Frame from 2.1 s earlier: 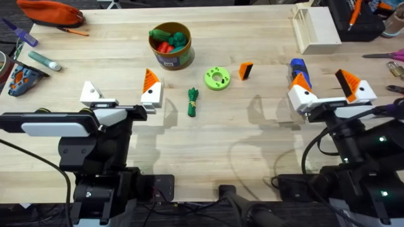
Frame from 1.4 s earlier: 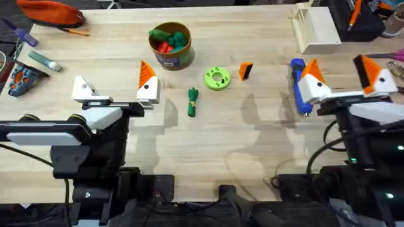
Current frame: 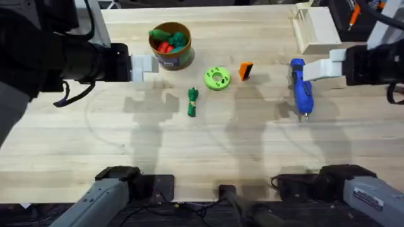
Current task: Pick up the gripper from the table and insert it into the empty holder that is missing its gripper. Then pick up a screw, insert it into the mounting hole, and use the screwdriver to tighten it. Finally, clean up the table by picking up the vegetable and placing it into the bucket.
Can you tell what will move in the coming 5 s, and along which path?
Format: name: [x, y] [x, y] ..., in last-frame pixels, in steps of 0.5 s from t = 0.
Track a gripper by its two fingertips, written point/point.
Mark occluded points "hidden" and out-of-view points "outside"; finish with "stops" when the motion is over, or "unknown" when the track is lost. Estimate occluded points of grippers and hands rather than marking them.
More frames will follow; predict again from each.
robot's left gripper: [113, 65]/[149, 64] [158, 86]/[189, 85] [178, 99]/[205, 99] [187, 104]/[201, 104] [195, 103]/[195, 103] [190, 75]/[190, 75] [171, 57]/[175, 57] [151, 55]/[188, 57] [144, 31]/[184, 36] [142, 18]/[183, 28] [137, 16]/[177, 25]

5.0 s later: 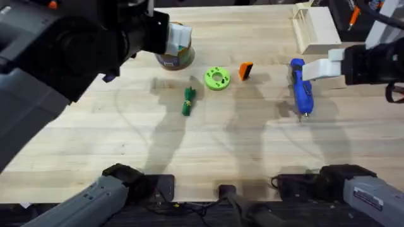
robot's left gripper: [137, 16]/[177, 25] [129, 2]/[170, 7] [102, 20]/[144, 18] [127, 57]/[160, 55] [139, 72]/[170, 75] [144, 75]/[173, 80] [179, 88]/[203, 109] [196, 102]/[212, 134] stops

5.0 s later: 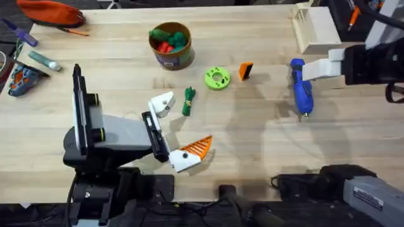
robot's right gripper: [309, 75]/[345, 73] [309, 75]/[345, 73] [309, 75]/[345, 73] [305, 74]/[341, 72] [274, 63]/[305, 55] [251, 56]/[280, 49] [243, 63]/[269, 56] [239, 65]/[264, 59] [237, 70]/[261, 64] [237, 70]/[253, 65] [242, 69]/[252, 67]

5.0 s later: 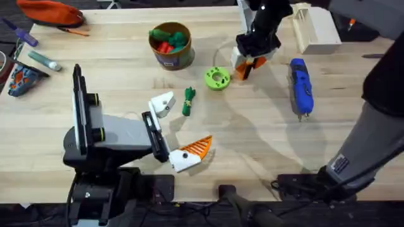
orange and black spare gripper finger: [246, 71] [245, 71] [244, 67] [243, 64] [237, 66] [227, 67] [226, 60] [224, 71] [218, 90] [215, 94] [208, 95]
robot's right gripper: [242, 69]/[252, 67] [247, 68]/[247, 68] [249, 62]/[249, 62] [254, 40]/[254, 40] [243, 66]/[243, 66] [230, 70]/[230, 70] [232, 54]/[232, 54] [234, 74]/[234, 74] [228, 90]/[228, 90] [226, 92]/[226, 92] [218, 92]/[218, 92]

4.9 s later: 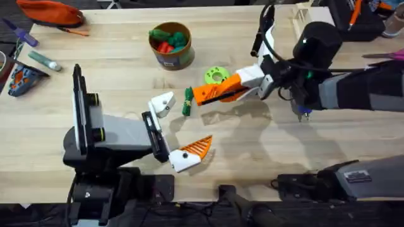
orange and black spare gripper finger: [210, 93] [201, 102] [196, 102] [194, 102] [191, 105] [190, 105] [189, 103] [189, 103] [188, 103] [187, 103] [184, 103]
robot's right gripper: [219, 93]/[219, 93] [209, 99]/[209, 99] [205, 99]/[205, 99] [204, 100]/[204, 100] [201, 103]/[201, 103] [200, 102]/[200, 102] [199, 102]/[199, 102] [199, 102]/[199, 102] [198, 102]/[198, 102] [197, 101]/[197, 101] [194, 102]/[194, 102]

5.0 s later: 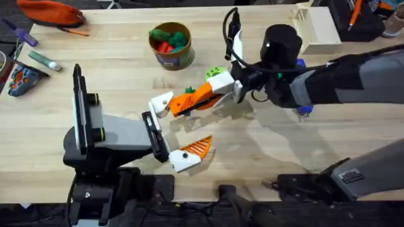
orange and black spare gripper finger: [184, 103] [181, 103] [175, 103] [174, 103] stops
robot's right gripper: [194, 102]/[194, 102] [190, 100]/[190, 100] [186, 100]/[186, 100] [183, 101]/[183, 101] [181, 102]/[181, 102] [180, 101]/[180, 101] stops

